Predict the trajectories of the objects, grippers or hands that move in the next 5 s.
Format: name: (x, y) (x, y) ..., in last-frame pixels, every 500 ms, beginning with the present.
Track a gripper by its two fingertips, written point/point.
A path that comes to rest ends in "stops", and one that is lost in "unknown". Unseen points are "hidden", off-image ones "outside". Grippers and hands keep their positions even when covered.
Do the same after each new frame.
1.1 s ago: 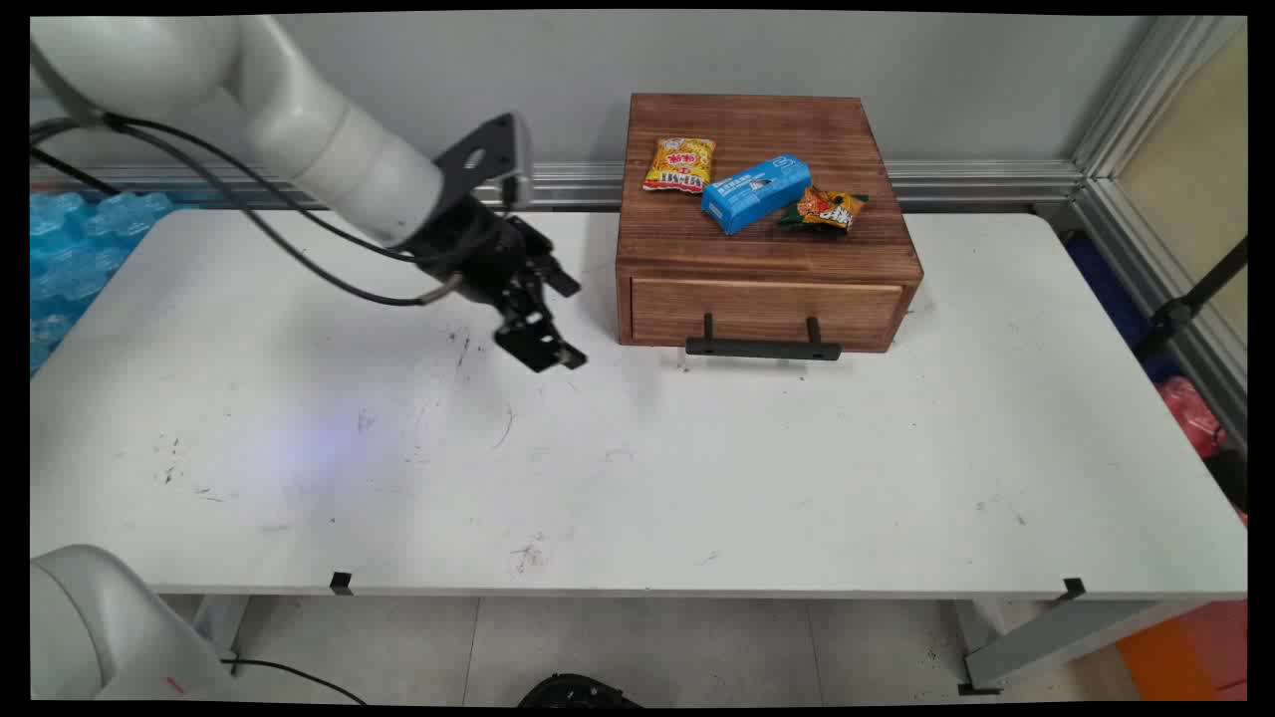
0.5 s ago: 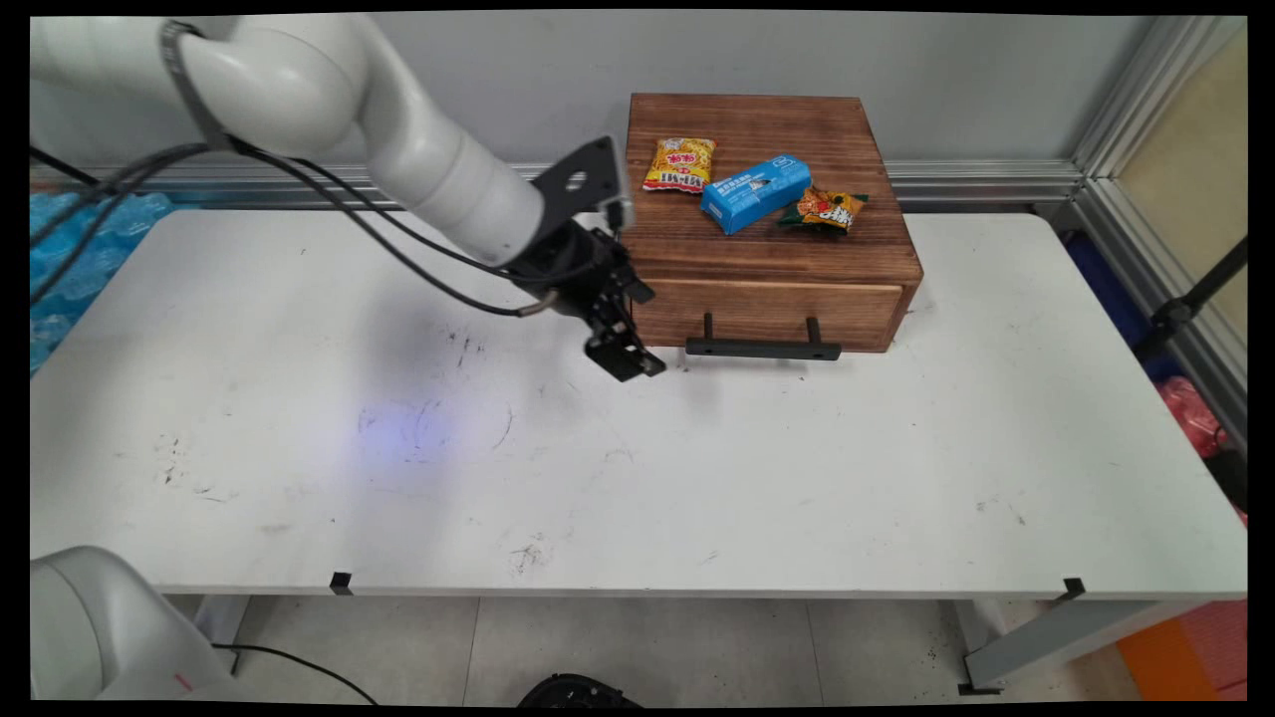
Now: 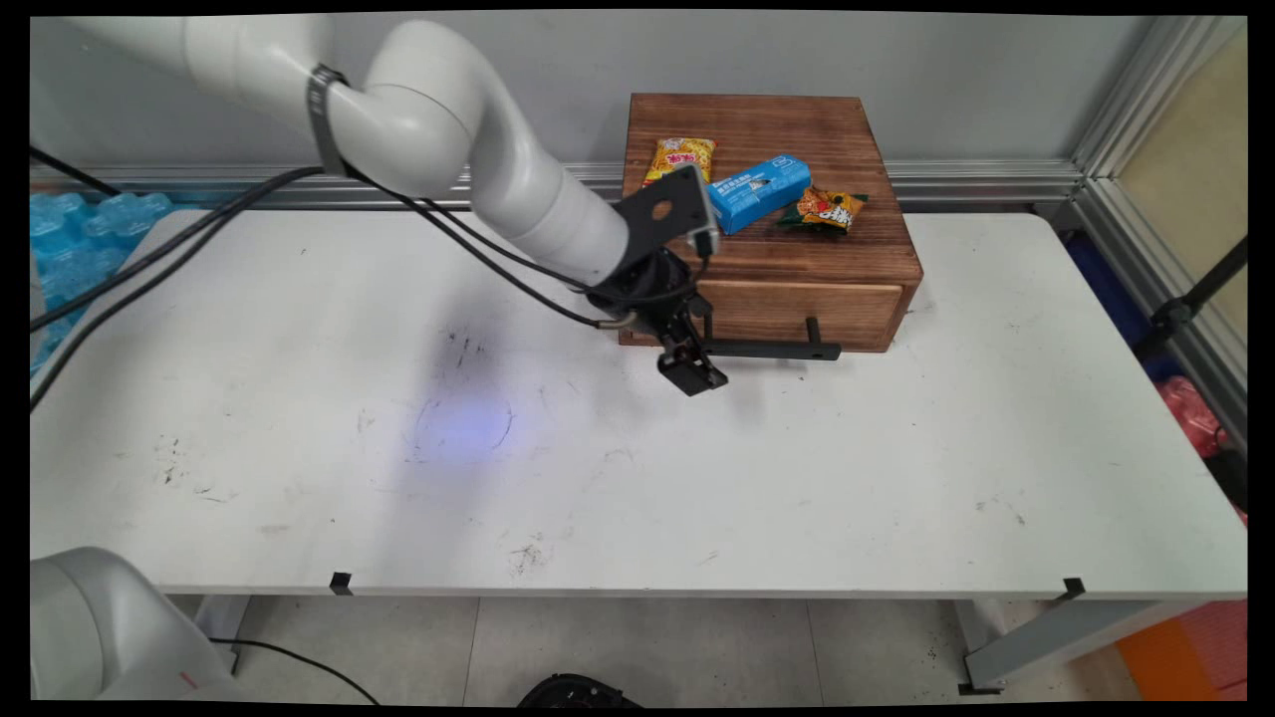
wooden drawer with black handle: (755, 243) (755, 243) (755, 243) (755, 243) (755, 243) (755, 243) (755, 244) (757, 253) (759, 266) (762, 285) (764, 301)
black robot gripper: (721, 380)/(707, 311) (749, 389)/(732, 319) (762, 390)/(744, 322) (769, 392)/(751, 325) (775, 396)/(757, 329) (773, 402)/(755, 332) (769, 412)/(753, 340) (772, 426)/(756, 354) (777, 446)/(759, 372) (777, 478)/(759, 399) (775, 503)/(758, 421)

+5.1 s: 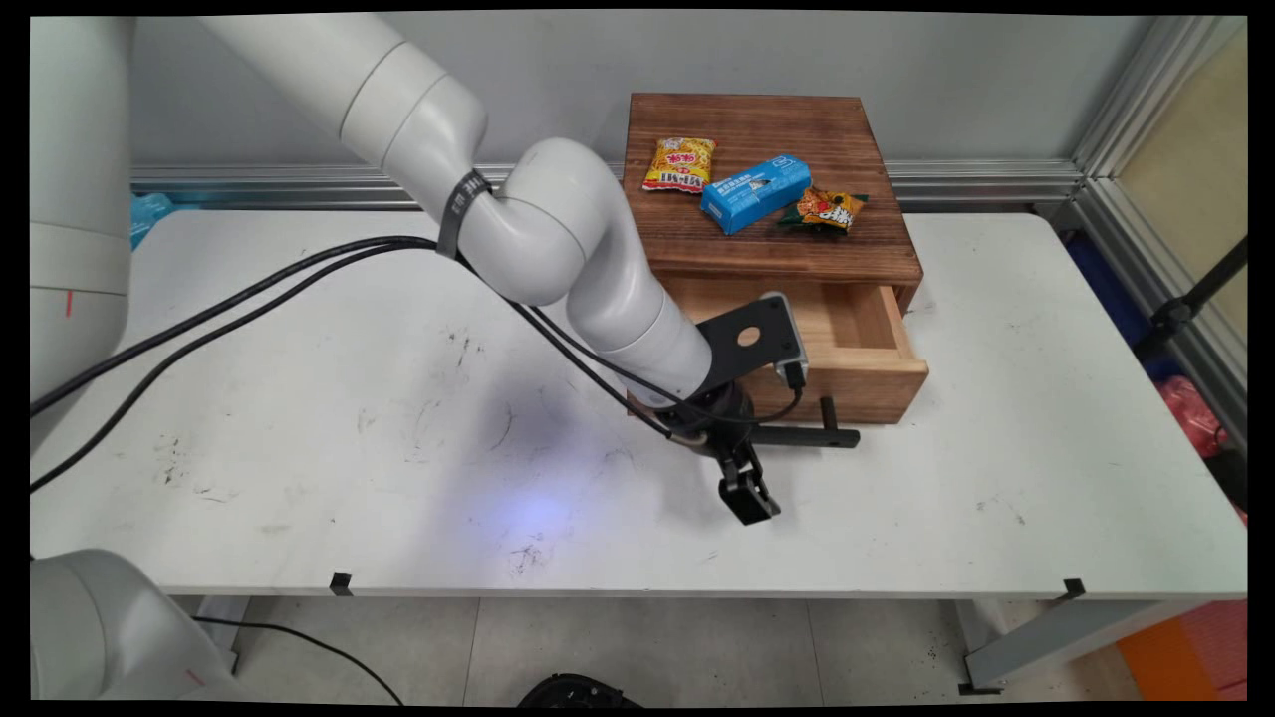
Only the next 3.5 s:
wooden drawer with black handle: (765, 305) (767, 319) (768, 333) (770, 348) (772, 362) (774, 376) (777, 388) (779, 398)
black robot gripper: (775, 510)/(757, 426) (769, 534)/(753, 446) (763, 559)/(748, 465) (761, 584)/(747, 487) (761, 609)/(747, 510) (762, 629)/(748, 528) (764, 649)/(750, 545) (765, 667)/(751, 562)

